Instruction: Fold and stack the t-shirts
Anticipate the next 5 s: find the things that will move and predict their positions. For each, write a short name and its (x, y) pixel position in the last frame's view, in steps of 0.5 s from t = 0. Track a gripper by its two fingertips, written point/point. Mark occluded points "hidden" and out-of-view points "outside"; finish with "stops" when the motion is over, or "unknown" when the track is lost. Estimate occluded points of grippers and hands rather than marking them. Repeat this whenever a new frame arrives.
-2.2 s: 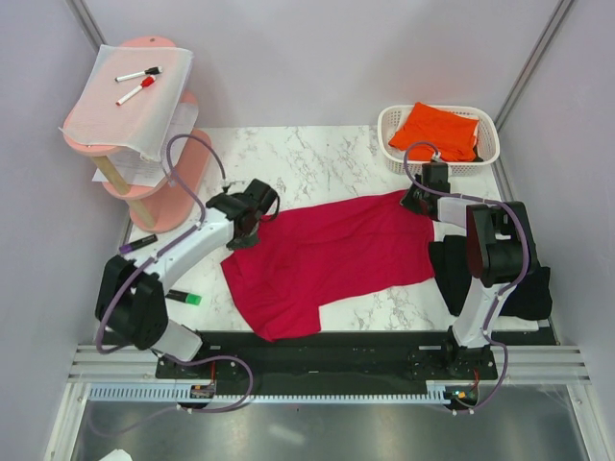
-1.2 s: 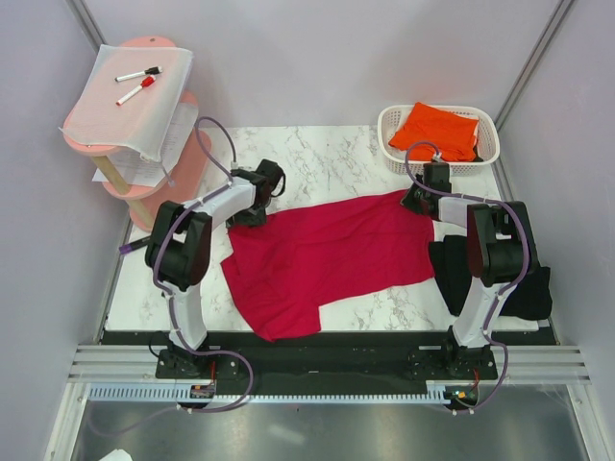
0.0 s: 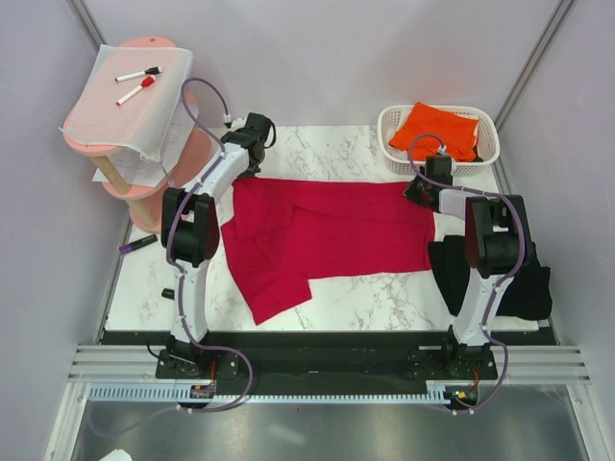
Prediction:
robot's left gripper: (237, 177)/(237, 177) (224, 186)/(250, 183) (246, 224)/(274, 225) (243, 248)/(271, 248) (226, 253)/(254, 247) stops
robot's right gripper: (406, 194)/(406, 194) (396, 185)/(412, 193) (394, 184)/(418, 192) (392, 195)/(416, 203) (391, 190)/(415, 198) (408, 188)/(423, 196) (416, 217)/(423, 221) (416, 219)/(417, 220) stops

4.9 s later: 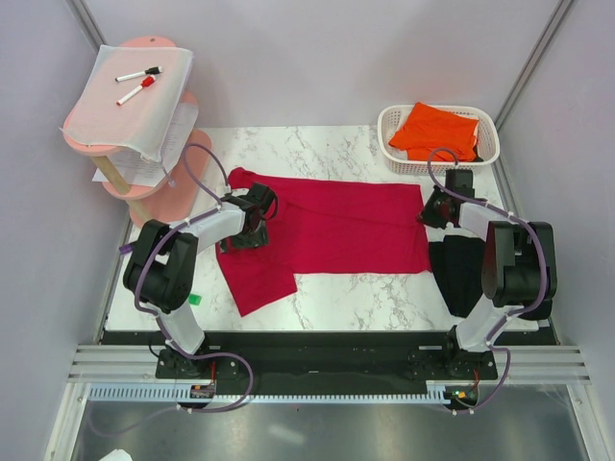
robot's left gripper: (227, 252)/(254, 247) (227, 251)/(254, 247) (227, 251)/(254, 247) (227, 251)/(254, 247) (227, 251)/(254, 247) (226, 251)/(254, 247) (222, 247)/(253, 240) (224, 271)/(254, 263) (225, 289)/(254, 279) (230, 308)/(258, 298) (233, 311)/(260, 301)
robot's right gripper: (417, 218)/(419, 219) (421, 215)/(421, 215) (423, 211)/(423, 211) (425, 192)/(425, 192) (425, 198)/(425, 198) (416, 192)/(437, 206) (409, 198)/(433, 212) (411, 233)/(432, 246) (412, 256)/(425, 266) (410, 272)/(421, 283) (422, 265)/(430, 273)

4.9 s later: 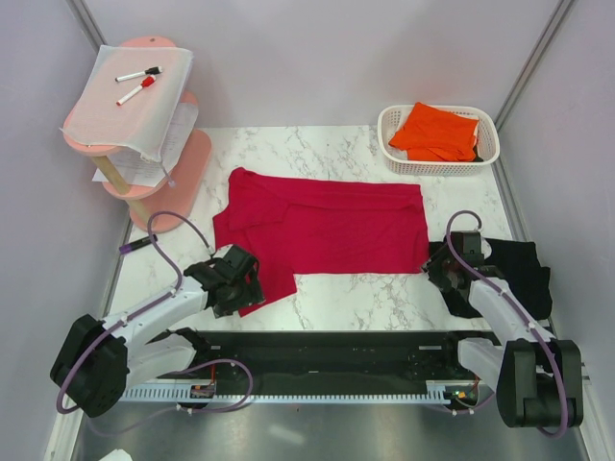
red t-shirt: (317, 232) (316, 232) (316, 230) (318, 224) (319, 215) (319, 208) (320, 207) (324, 203) stops
robot's left gripper: (232, 310)/(260, 300) (236, 310)/(254, 304) (245, 306)/(245, 306) (238, 272)/(238, 272) (238, 225)/(238, 225) (242, 197)/(242, 197) (247, 189)/(247, 189) (260, 165)/(260, 165) (241, 175)/(270, 172) (257, 205)/(287, 206) (258, 218)/(288, 219)
robot's right gripper: (420, 267)/(428, 277) (425, 261)/(425, 261) (423, 258)/(423, 258) (425, 245)/(425, 245) (426, 216)/(426, 216) (419, 209)/(419, 209) (414, 205)/(414, 206) (403, 189)/(416, 201) (399, 181)/(418, 198) (383, 161)/(407, 170) (344, 186)/(369, 187)

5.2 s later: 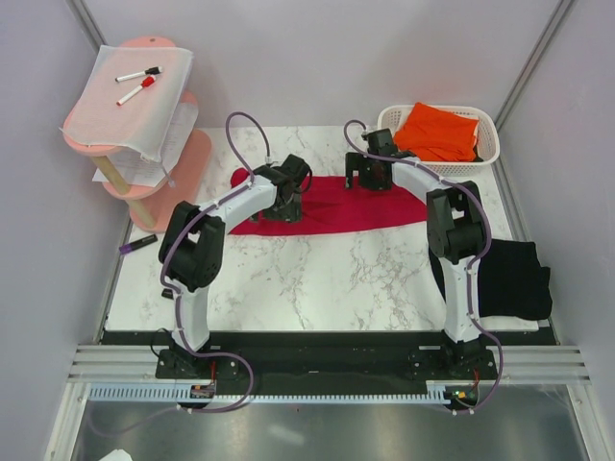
red t-shirt: (324, 203) (326, 204) (341, 215) (320, 220) (319, 219) (318, 219) (318, 219) (313, 222) stops
robot's left gripper: (257, 221)/(287, 222) (251, 227)/(279, 225) (251, 196)/(278, 194) (250, 191)/(278, 189) (283, 240)/(312, 240) (313, 269)/(341, 273) (321, 283)/(349, 288) (298, 290)/(327, 296) (267, 303)/(297, 311) (267, 265)/(301, 271) (264, 250)/(292, 249)
robot's right gripper: (346, 188)/(372, 189) (353, 198)/(380, 197) (342, 232)/(369, 227) (315, 249)/(340, 245) (315, 181)/(341, 180) (304, 188)/(326, 187) (301, 185)/(323, 185) (310, 185)/(332, 186) (314, 183)/(337, 185) (328, 183)/(352, 184) (352, 255)/(360, 255)

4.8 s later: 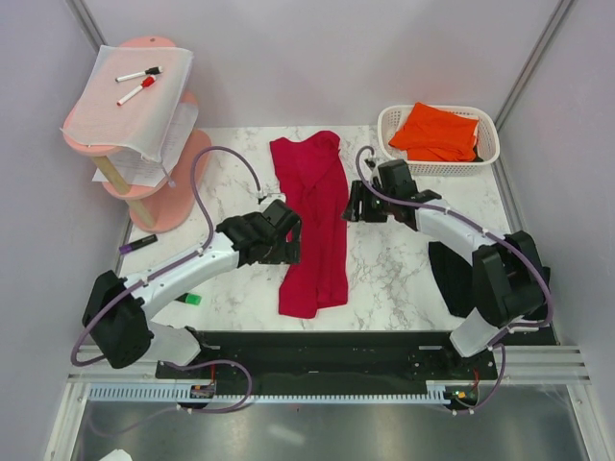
robot's left gripper: (260, 256)/(293, 257) (284, 221)/(292, 220) (294, 195)/(299, 195) (287, 190)/(292, 189) (285, 188)/(289, 187) (273, 174)/(280, 173) (269, 238)/(277, 237) (267, 241)/(275, 240) (266, 246)/(274, 246) (266, 249)/(274, 248) (265, 251)/(272, 251)
robot's right gripper: (343, 217)/(358, 218) (347, 275)/(355, 276) (340, 286)/(348, 287) (341, 293)/(341, 293) (348, 300)/(348, 300) (351, 296)/(354, 296) (330, 276)/(333, 276) (320, 290)/(323, 290) (314, 290)/(321, 290) (313, 290)/(321, 290) (307, 285)/(307, 285)

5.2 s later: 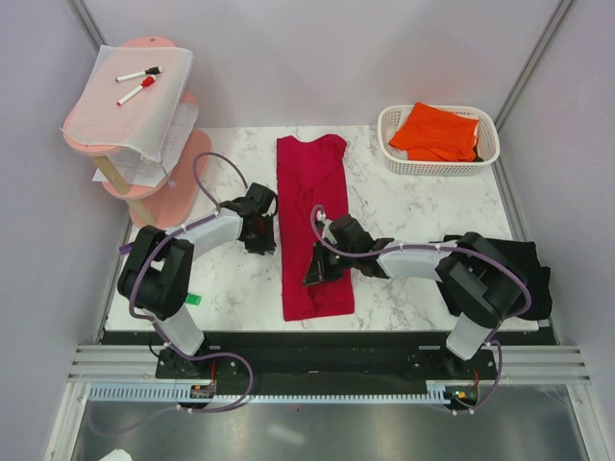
robot's left gripper: (264, 252)/(272, 251) (264, 254)/(272, 253) (265, 254)/(273, 254) (279, 248)/(293, 249) (269, 243)/(283, 242) (264, 245)/(279, 244) (264, 247)/(279, 246) (264, 250)/(279, 249) (264, 252)/(278, 251) stops
robot's right gripper: (303, 284)/(303, 284) (309, 280)/(309, 280) (326, 295)/(328, 295) (318, 229)/(336, 228) (300, 156)/(314, 155) (302, 173)/(315, 172) (308, 177)/(308, 177) (320, 184)/(320, 184) (335, 192)/(335, 192) (343, 187)/(343, 187) (349, 197)/(370, 197)

